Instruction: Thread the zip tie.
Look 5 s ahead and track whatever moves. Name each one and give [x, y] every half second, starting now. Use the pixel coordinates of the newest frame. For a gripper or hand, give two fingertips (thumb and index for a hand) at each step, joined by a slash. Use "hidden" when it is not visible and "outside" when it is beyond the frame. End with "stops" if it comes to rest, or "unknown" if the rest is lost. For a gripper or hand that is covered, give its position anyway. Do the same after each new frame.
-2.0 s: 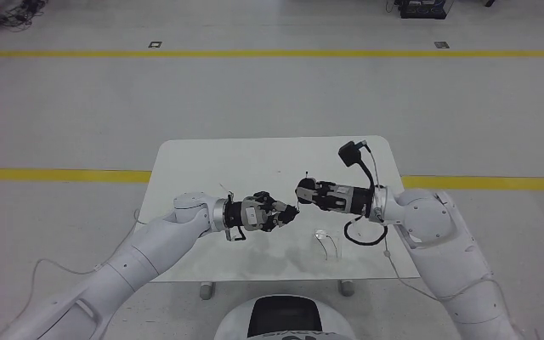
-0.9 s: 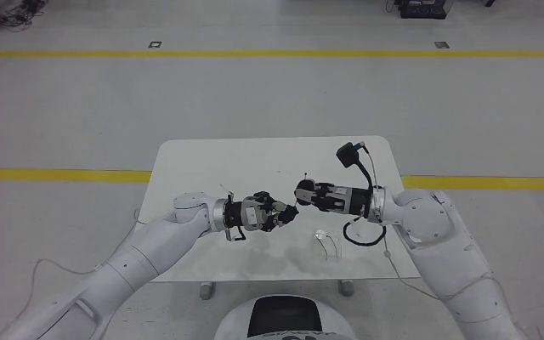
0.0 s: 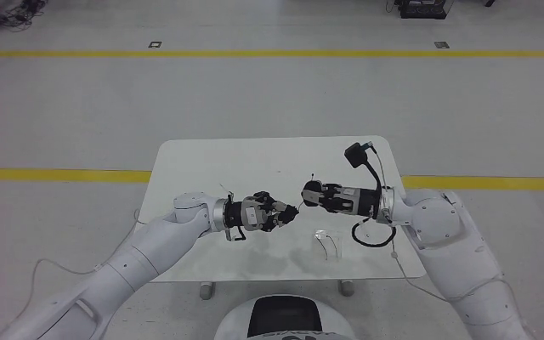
black zip tie: [305, 194] [304, 199] [304, 199] [303, 199] [303, 199] [297, 187] [290, 175] [279, 164] [281, 164] [281, 157] [284, 156]
small black clip: [298, 212] [298, 212] [298, 212] [298, 212] [298, 212] [293, 201] [288, 190] [282, 178] [284, 176] [284, 170] [286, 169]
robot's left gripper: [297, 213]/[297, 213] [297, 213]/[297, 213] [297, 213]/[297, 213] [297, 213]/[297, 213] [297, 213]/[297, 213] [297, 213]/[297, 213] [287, 189]/[287, 188] [282, 180]/[282, 180] [285, 179]/[285, 178] [284, 171]/[284, 171] [286, 171]/[286, 170]
robot's right gripper: [302, 194]/[302, 194] [301, 199]/[301, 198] [300, 200]/[300, 200] [297, 202]/[297, 201] [307, 203]/[315, 189] [348, 187]/[334, 185] [381, 173]/[339, 183] [385, 169]/[332, 187] [359, 156]/[312, 187] [342, 162]/[305, 193] [330, 169]/[297, 197]

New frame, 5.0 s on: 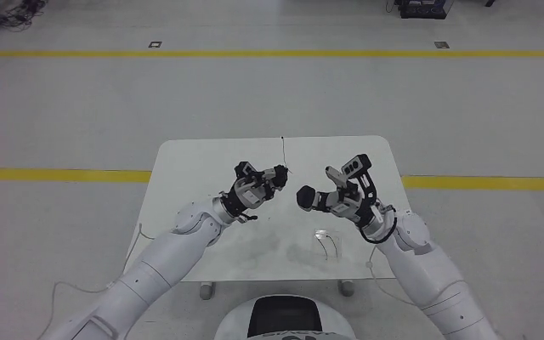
robot's right gripper: [330, 169]/[297, 197] [327, 161]/[292, 190] [300, 166]/[289, 178] [291, 166]/[286, 172] [286, 166]/[282, 171] [283, 166]/[281, 168] [284, 169]/[284, 169] [288, 167]/[288, 168] [293, 160]/[279, 175] [288, 164]/[280, 172] [284, 168]/[284, 168]

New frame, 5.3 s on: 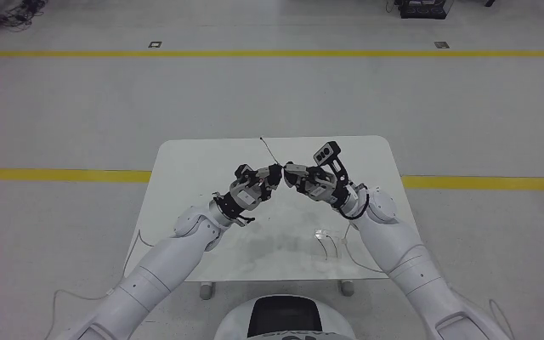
black zip tie: [273, 156] [277, 160] [280, 163] [281, 169] [282, 173] [282, 177] [281, 180] [280, 183] [279, 184] [279, 179] [279, 172]
small black clip: [280, 167] [280, 167] [280, 167] [280, 167] [280, 167] [280, 167] [280, 167] [280, 167] [280, 167] [276, 163] [271, 158]
robot's right gripper: [284, 168]/[283, 168] [284, 172]/[284, 172] [285, 176]/[285, 177] [286, 181]/[285, 181] [284, 187]/[284, 187] [281, 193]/[281, 193] [281, 196]/[281, 197] [279, 199]/[279, 199] [278, 201]/[278, 201] [290, 200]/[290, 200] [312, 181]/[297, 204]

